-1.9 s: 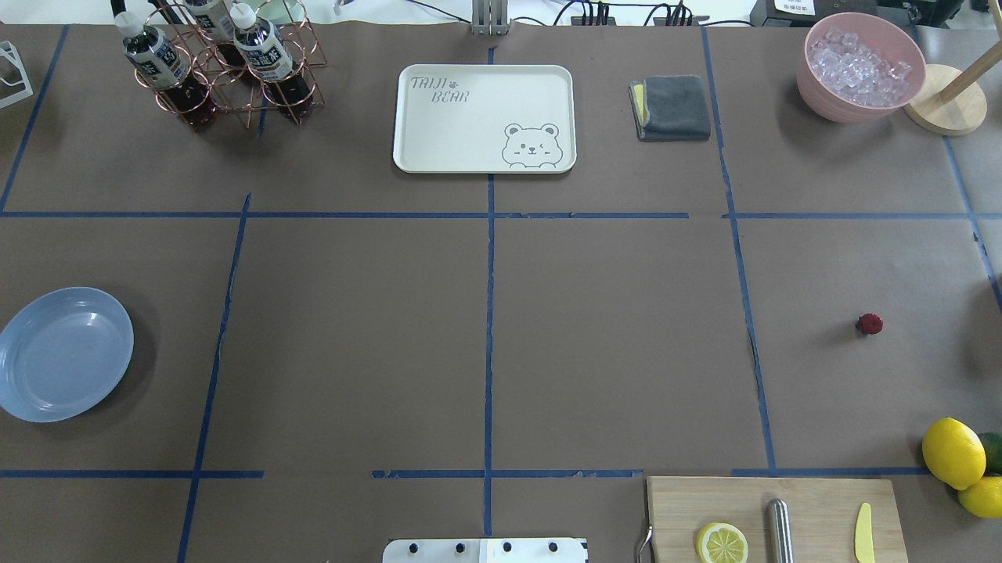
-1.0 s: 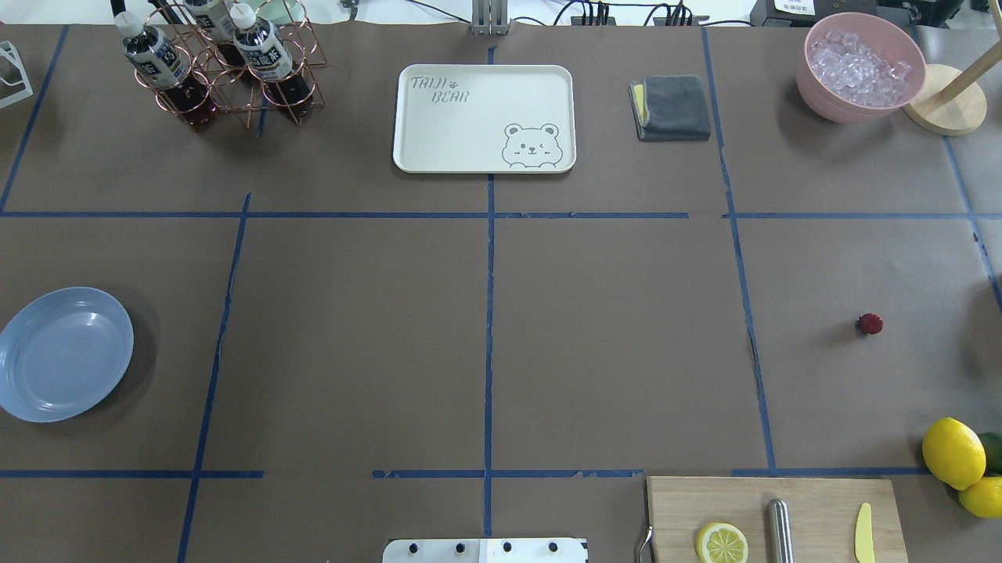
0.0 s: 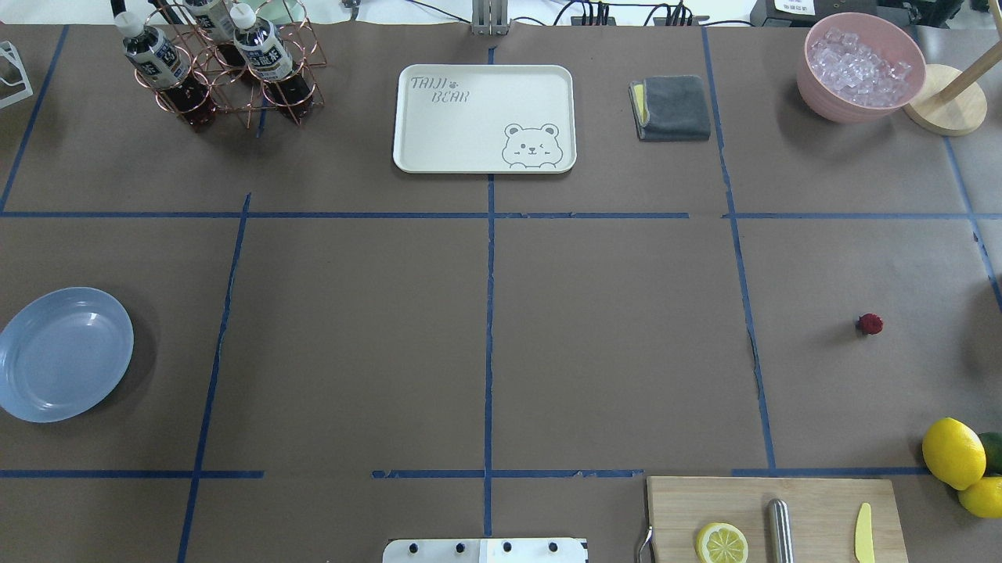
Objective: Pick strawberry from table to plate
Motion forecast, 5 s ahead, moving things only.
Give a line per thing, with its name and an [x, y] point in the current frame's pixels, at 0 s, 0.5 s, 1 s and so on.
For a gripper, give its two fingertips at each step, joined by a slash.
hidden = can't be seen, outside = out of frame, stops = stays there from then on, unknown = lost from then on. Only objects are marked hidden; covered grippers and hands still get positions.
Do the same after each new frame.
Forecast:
light blue plate: [64, 353] [64, 353] [64, 353] [64, 353] [66, 354] [103, 334] [157, 303] [370, 285] [458, 291] [484, 300] [488, 302]
robot's left gripper: outside outside outside outside/[18, 342] [0, 337]/[16, 344] [24, 334]/[26, 335] [95, 289]/[98, 289] [299, 293]/[302, 292] [400, 310]/[403, 309] [425, 320]/[428, 319] [422, 323]/[427, 320]

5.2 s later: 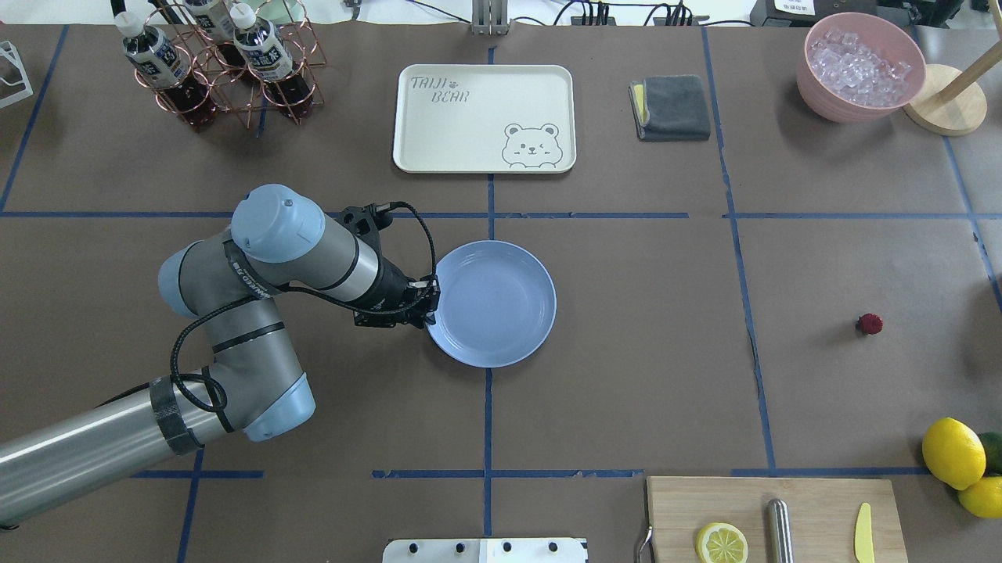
red strawberry: [869, 324] [869, 324] [869, 324] [869, 324] [869, 324] hidden hidden [666, 293] [564, 305] hidden hidden
robot's left gripper: [415, 323]/[434, 316] [397, 310]/[421, 301] [333, 270]/[357, 261] [313, 259]/[337, 251] [312, 260]/[337, 251] [311, 259]/[336, 250] [301, 261]/[327, 252] [205, 262]/[231, 258] [129, 259]/[156, 257] [117, 259]/[147, 258] [117, 258]/[147, 257]
robot's right gripper: outside [902, 286]/[953, 283] [844, 317]/[895, 315] [832, 329]/[881, 327] [832, 329]/[872, 327] [836, 326]/[855, 325] [788, 301]/[805, 301] [642, 292]/[660, 295] [493, 302]/[512, 308] [470, 297]/[489, 304] [475, 297]/[494, 304]

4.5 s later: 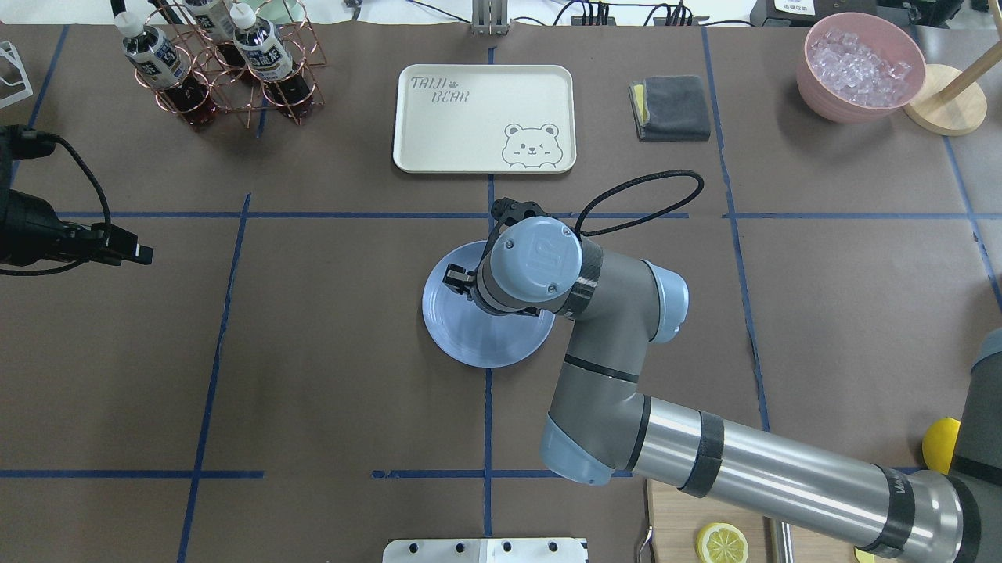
robot's left gripper: [117, 259]/[147, 258] [117, 258]/[147, 257] [116, 258]/[148, 257] [116, 258]/[148, 257] [117, 259]/[149, 257] [101, 261]/[135, 261] outside/[15, 265] outside outside outside outside
robot's right gripper: [470, 297]/[489, 304] [475, 297]/[494, 304] [477, 300]/[496, 306] [477, 302]/[497, 309] [461, 295]/[512, 312] [527, 267]/[582, 286] [753, 220]/[810, 228] [977, 223]/outside outside outside outside

